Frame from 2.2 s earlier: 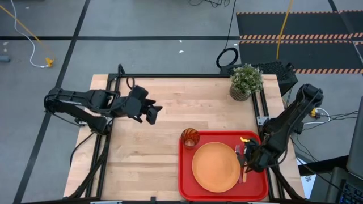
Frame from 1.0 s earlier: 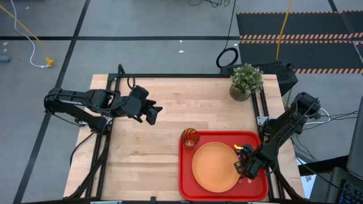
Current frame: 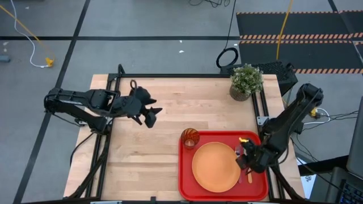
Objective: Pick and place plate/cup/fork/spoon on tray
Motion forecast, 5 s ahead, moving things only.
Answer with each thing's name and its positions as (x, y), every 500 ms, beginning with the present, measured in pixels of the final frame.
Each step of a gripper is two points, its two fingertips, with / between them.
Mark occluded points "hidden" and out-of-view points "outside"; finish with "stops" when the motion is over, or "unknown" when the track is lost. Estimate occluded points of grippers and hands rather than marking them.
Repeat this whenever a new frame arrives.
robot's left gripper: (157, 101)/(163, 109) (158, 99)/(162, 105) (161, 100)/(162, 100) (166, 107)/(166, 107) (156, 116)/(156, 116) stops
robot's right gripper: (242, 163)/(246, 161) (233, 146)/(234, 144) (232, 135)/(232, 135) (229, 130)/(229, 130) (227, 133)/(227, 133) (227, 134)/(227, 134) (227, 131)/(227, 131) (230, 119)/(230, 119) (229, 124)/(229, 124) (228, 125)/(228, 125) (230, 121)/(230, 121)

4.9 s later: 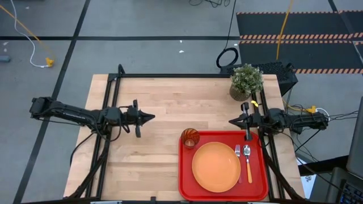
robot's left gripper: (155, 117)/(155, 117) (152, 119)/(152, 119) (148, 119)/(148, 119) (143, 117)/(143, 117) (142, 119)/(142, 119) stops

